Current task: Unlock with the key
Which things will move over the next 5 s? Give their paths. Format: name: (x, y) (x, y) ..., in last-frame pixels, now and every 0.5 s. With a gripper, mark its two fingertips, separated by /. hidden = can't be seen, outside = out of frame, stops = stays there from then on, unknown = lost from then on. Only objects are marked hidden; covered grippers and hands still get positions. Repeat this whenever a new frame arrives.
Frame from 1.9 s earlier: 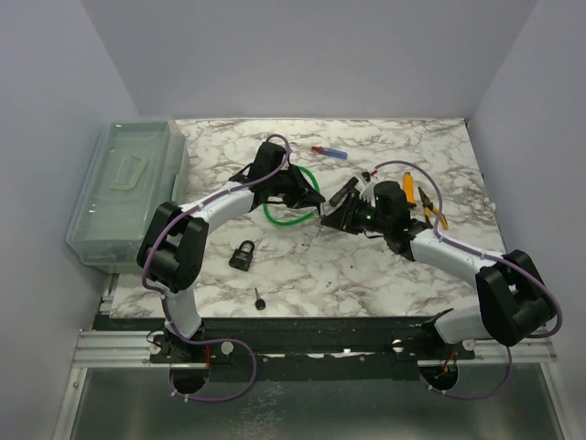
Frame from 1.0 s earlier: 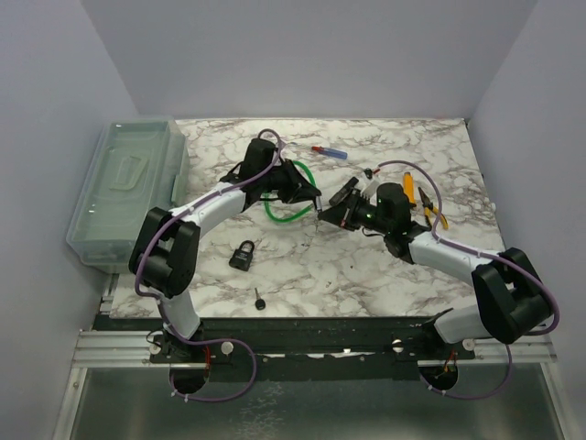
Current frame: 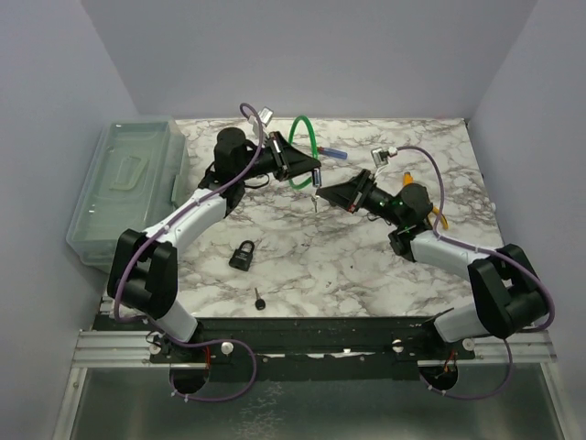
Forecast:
green cable lock: (304, 154) (310, 144) (307, 136) (299, 141) (293, 156) (288, 172) (286, 181) (287, 182) (286, 186) (291, 196) (303, 211)
robot's left gripper: (319, 163)/(320, 162) (320, 160)/(320, 160) (313, 153)/(312, 152) (308, 157)/(307, 156) (303, 156)/(302, 155) (303, 167)/(303, 166) (304, 176)/(305, 174) (306, 179)/(307, 177) (306, 180)/(307, 178) (307, 188)/(315, 176) (313, 184)/(328, 181)
robot's right gripper: (316, 191)/(316, 191) (316, 191)/(316, 191) (311, 184)/(311, 184) (314, 191)/(313, 190) (319, 197)/(320, 191) (323, 177)/(340, 173) (301, 190)/(323, 186) (299, 192)/(314, 189) (305, 193)/(307, 193) (314, 211)/(318, 211) (334, 226)/(338, 227)

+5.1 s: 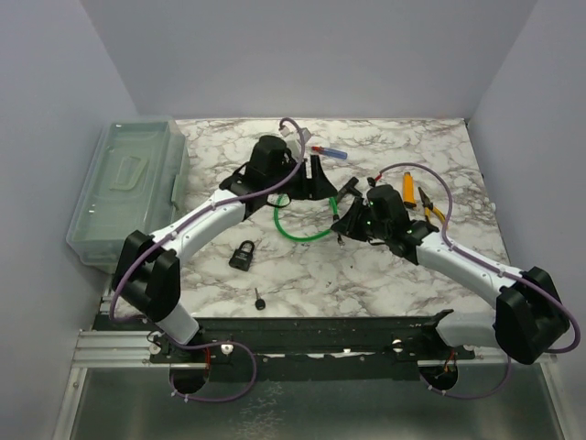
green cable lock: (305, 213) (313, 214) (306, 223) (307, 219) (310, 217) (312, 218) (310, 230) (295, 230) (289, 185) (280, 177) (275, 185)
robot's left gripper: (319, 189)/(335, 190) (303, 212)/(320, 239) (316, 232)/(323, 256) (325, 244)/(326, 246) (324, 243)/(324, 245) (318, 251)/(318, 253) (314, 244)/(318, 275) (326, 219)/(337, 250) (304, 186)/(327, 206) (297, 182)/(322, 198) (286, 178)/(312, 190)
robot's right gripper: (336, 228)/(339, 228) (340, 229)/(343, 230) (333, 236)/(336, 236) (333, 237)/(336, 237) (337, 234)/(340, 235) (342, 228)/(345, 229) (344, 236)/(347, 238) (340, 236)/(343, 238) (318, 191)/(321, 193) (312, 172)/(315, 174) (315, 211)/(318, 213)

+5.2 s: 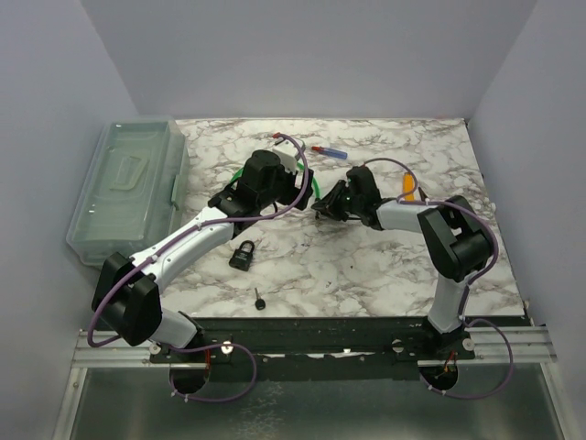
black padlock: (242, 256) (242, 256) (242, 256) (242, 256) (242, 256) (242, 256) (241, 256) (245, 256) (253, 254) hidden (316, 239)
robot's left gripper: (285, 178)/(311, 190) (281, 176)/(308, 187) (274, 174)/(301, 183) (265, 173)/(295, 180) (234, 230)/(265, 231) (228, 252)/(259, 248) (231, 260)/(256, 255) (236, 260)/(257, 256) (264, 252)/(284, 249) (303, 243)/(321, 239) (303, 243)/(329, 237)
robot's right gripper: (314, 209)/(317, 211) (302, 190)/(317, 200) (317, 203)/(334, 212) (297, 245)/(318, 247) (314, 255)/(339, 256) (329, 261)/(355, 262) (333, 264)/(358, 266) (332, 267)/(358, 268) (336, 265)/(361, 267) (349, 264)/(374, 267) (349, 265)/(375, 269)

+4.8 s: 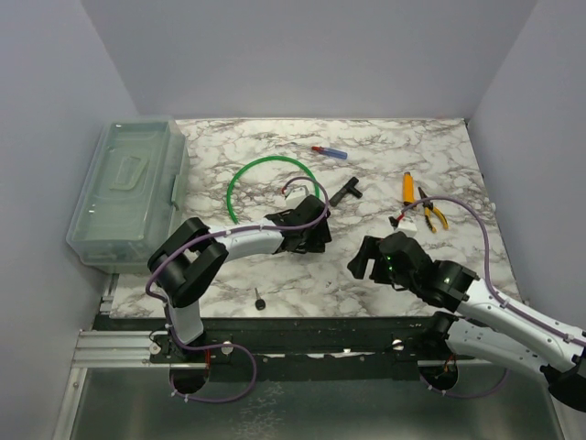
black-headed key: (259, 300) (259, 300) (259, 300) (259, 300) (259, 300) hidden hidden hidden hidden hidden (295, 279)
robot's left gripper: (303, 243)/(327, 237) (298, 246)/(325, 243) (237, 208)/(271, 207) (178, 214)/(210, 204) (169, 214)/(200, 202) (168, 214)/(199, 202) (170, 214)/(200, 202) (177, 214)/(207, 203) (195, 211)/(224, 205) (219, 213)/(246, 210) (255, 225)/(276, 226)
robot's right gripper: (350, 264)/(375, 268) (346, 266)/(372, 269) (305, 278)/(328, 277) (249, 296)/(271, 289) (250, 308)/(267, 301) (254, 308)/(267, 302) (255, 307)/(266, 302) (258, 305)/(265, 302) (269, 304)/(276, 302) (285, 303)/(292, 300) (298, 297)/(305, 294)

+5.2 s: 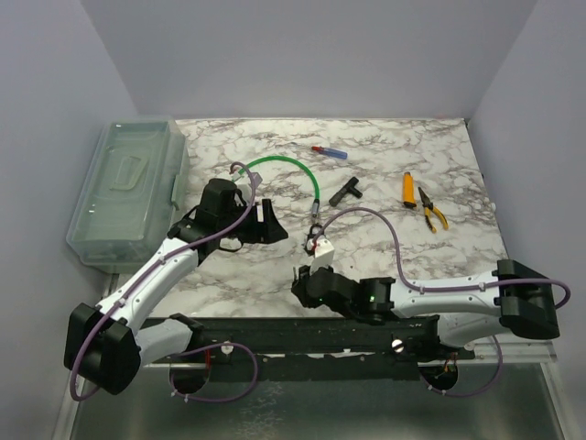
black-headed key: (295, 279) (289, 268) (284, 258) (281, 252) (275, 246) (266, 238) (267, 236) (280, 246) (287, 254) stops
robot's left gripper: (269, 232)/(287, 233) (277, 236)/(292, 238) (282, 238)/(291, 239) (288, 238)/(288, 238) (282, 232)/(282, 232) (265, 218)/(265, 218) (266, 219)/(266, 219) (289, 233)/(289, 233) (293, 237)/(293, 237) stops
robot's right gripper: (295, 287)/(301, 284) (288, 267)/(294, 264) (282, 259)/(288, 256) (280, 259)/(288, 255) (277, 259)/(302, 250) (287, 251)/(306, 249) (295, 264)/(307, 261) (295, 259)/(300, 252) (290, 259)/(296, 251) (285, 260)/(288, 254) (285, 261)/(287, 256)

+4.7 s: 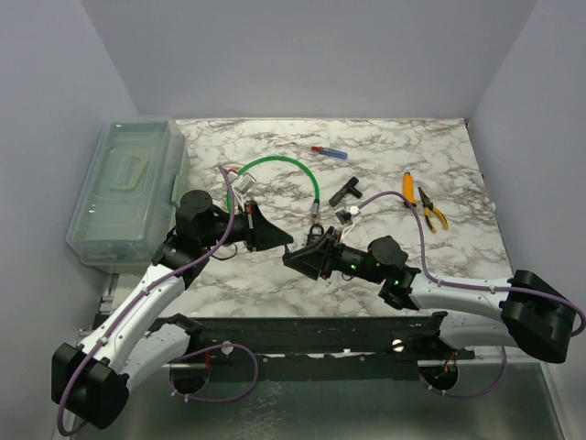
black-headed key: (287, 254) (287, 254) (295, 252) (333, 242) (353, 239) (363, 247) (368, 248) stops
robot's left gripper: (293, 237)/(293, 237) (293, 237)/(293, 237) (286, 232)/(296, 238) (274, 228)/(291, 230) (295, 226)/(320, 229) (300, 231)/(326, 236) (304, 232)/(328, 239) (303, 239)/(326, 246) (306, 239)/(327, 246) (307, 235)/(328, 242) (307, 234)/(328, 241)
robot's right gripper: (285, 261)/(288, 256) (285, 260)/(287, 256) (290, 255)/(290, 255) (327, 250)/(327, 250) (354, 242)/(354, 242) (363, 251)/(363, 251) (367, 253)/(367, 253) stops

